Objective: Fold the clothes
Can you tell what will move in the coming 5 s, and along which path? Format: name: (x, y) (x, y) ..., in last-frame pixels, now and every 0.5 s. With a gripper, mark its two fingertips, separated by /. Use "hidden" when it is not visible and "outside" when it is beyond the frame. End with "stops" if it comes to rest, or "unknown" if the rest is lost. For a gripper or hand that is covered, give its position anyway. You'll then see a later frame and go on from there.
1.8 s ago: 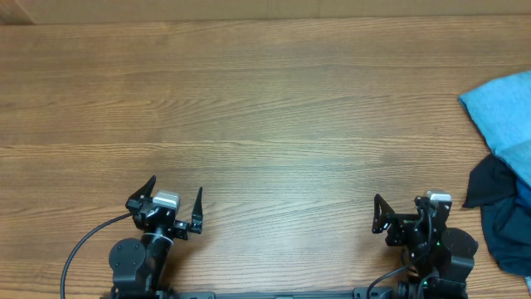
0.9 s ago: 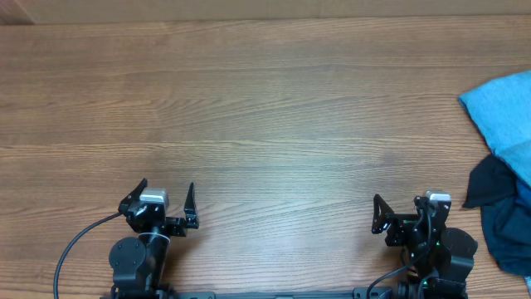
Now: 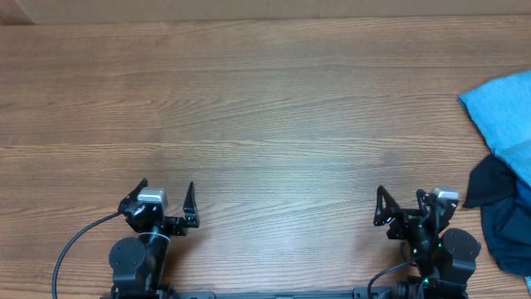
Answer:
light blue jeans: (510, 121) (510, 121) (510, 121) (510, 121) (510, 121) (454, 125) (400, 135) (345, 154) (338, 155) (330, 156) (330, 156)
robot's left gripper: (148, 180)/(192, 182) (136, 164)/(183, 161) (138, 135)/(185, 131) (138, 129)/(185, 126) (137, 126)/(185, 123) (137, 123)/(184, 120) (137, 123)/(185, 120) (138, 121)/(185, 118) (180, 146)/(209, 148) (226, 209)/(247, 218) (218, 208)/(249, 218)
robot's right gripper: (401, 188)/(444, 202) (435, 160)/(481, 185) outside outside outside outside (351, 88)/(351, 88) (253, 136)/(262, 118) (456, 88)/(504, 93) (471, 102)/(523, 114) (468, 103)/(519, 114)

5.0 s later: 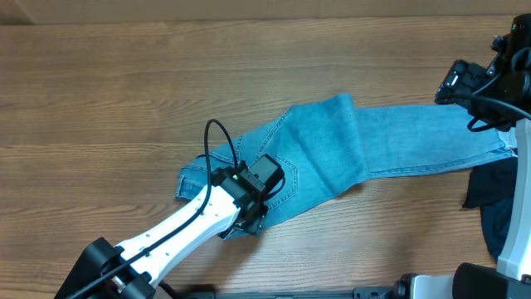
light blue jeans: (330, 156) (330, 156) (324, 143) (316, 131) (304, 127) (303, 127) (301, 127) (296, 126) stops
robot's left gripper: (218, 208)/(249, 218) (223, 212)/(235, 216) (229, 152)/(231, 152) (189, 117)/(191, 116) (211, 140)/(236, 139) (197, 145)/(217, 164) (196, 142)/(209, 156) (193, 123)/(193, 123) (187, 81)/(187, 81) (187, 89)/(187, 89) (187, 92)/(187, 92)
robot's right gripper: (468, 103)/(519, 114) (469, 103)/(518, 114) (475, 103)/(520, 113) (477, 104)/(523, 115) (476, 105)/(522, 115) (476, 104)/(522, 115) (476, 103)/(522, 114) (476, 101)/(520, 111) (469, 117)/(512, 129) (480, 157)/(518, 175) (453, 160)/(487, 176)

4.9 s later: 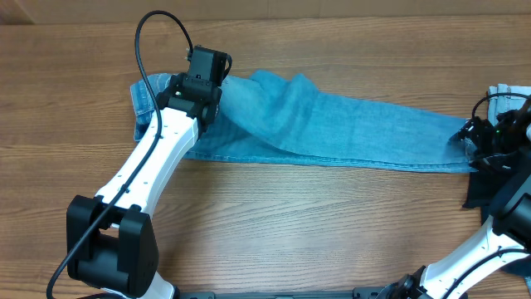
light blue jeans: (295, 126) (304, 114) (307, 112) (304, 117) (302, 117) (301, 117) (300, 116) (296, 112) stops
robot's left gripper: (187, 92)/(187, 92) (188, 81)/(188, 81) (170, 56)/(181, 56) (208, 91)/(208, 91) (231, 144)/(231, 144) (187, 57)/(193, 57) (220, 82)/(220, 82) (196, 24)/(208, 23) (200, 101)/(201, 101) (170, 136)/(189, 136) (130, 123)/(157, 120)
robot's right gripper: (457, 160)/(491, 177) (483, 119)/(484, 119) (487, 45)/(508, 55) (473, 120)/(498, 124) (464, 122)/(488, 125) (459, 127)/(481, 131) (457, 131)/(479, 134) (457, 131)/(479, 135) (451, 144)/(469, 146) (441, 146)/(470, 150) (440, 147)/(470, 152)

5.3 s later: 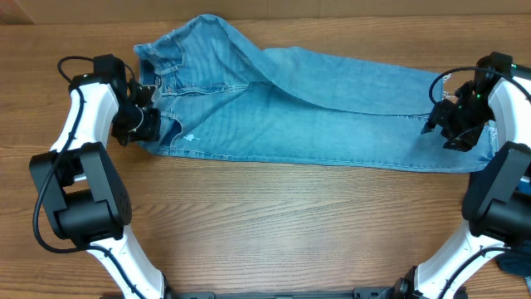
light blue jeans: (294, 109) (293, 109) (293, 110) (288, 116) (274, 131) (264, 138) (261, 140) (261, 140) (261, 140) (264, 138) (267, 134)
robot's left gripper: (154, 137)/(160, 137) (140, 137)/(153, 137) (140, 135)/(158, 135) (159, 139)/(160, 139) (116, 186)/(116, 186) (112, 186)/(113, 186) (108, 187)/(116, 185) (124, 172)/(133, 170) stops
robot's right gripper: (440, 148)/(470, 152) (440, 148)/(469, 153) (440, 149)/(470, 153) (440, 149)/(469, 153) (445, 158)/(468, 160) (445, 172)/(449, 172) (458, 160)/(473, 163) (403, 116)/(431, 119) (400, 122)/(424, 125) (431, 103)/(431, 103) (515, 105)/(515, 105)

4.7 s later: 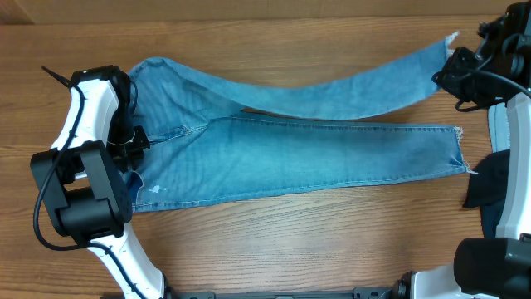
light blue jeans: (267, 136) (267, 133) (266, 134) (265, 135) (266, 135) (266, 132) (264, 128) (262, 126) (259, 128) (256, 129) (254, 130)
robot's left gripper: (125, 172)/(134, 169) (125, 172)/(134, 169) (136, 160)/(137, 160) (159, 88)/(159, 88) (174, 106)/(175, 106) (167, 89)/(168, 88) (152, 90)/(153, 90) (147, 94)/(148, 93) (122, 104)/(135, 98) (92, 123)/(116, 113) (94, 108)/(115, 102)
robot's right gripper: (465, 94)/(465, 94) (519, 86)/(519, 86) (457, 110)/(475, 114) (451, 117)/(472, 121) (418, 108)/(434, 109) (401, 75)/(421, 78) (404, 58)/(441, 63) (400, 76)/(421, 78) (398, 59)/(435, 63) (465, 94)/(515, 107) (452, 99)/(501, 109)

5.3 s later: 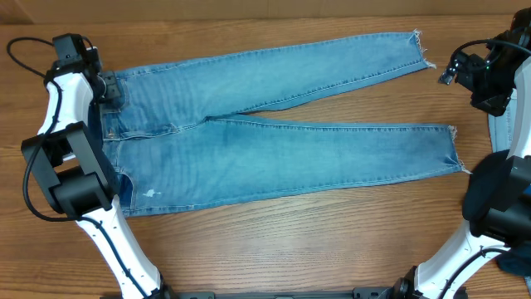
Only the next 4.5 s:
light blue jeans: (254, 130) (234, 124) (234, 124) (234, 124) (249, 130) (271, 139) (271, 139) (272, 140) (271, 142) (263, 146)
robot's left gripper: (104, 93)/(104, 93) (99, 103)/(109, 98) (93, 120)/(102, 117) (134, 191)/(144, 188) (132, 189)/(143, 185) (130, 189)/(144, 185) (129, 186)/(145, 181) (116, 189)/(137, 184) (142, 195)/(152, 193) (129, 204)/(129, 204)
robot's right gripper: (452, 99)/(501, 109) (455, 105)/(497, 112) (441, 133)/(486, 139) (421, 165)/(465, 172) (425, 174)/(425, 174) (490, 200)/(491, 201) (493, 160)/(512, 172) (474, 148)/(495, 161) stops

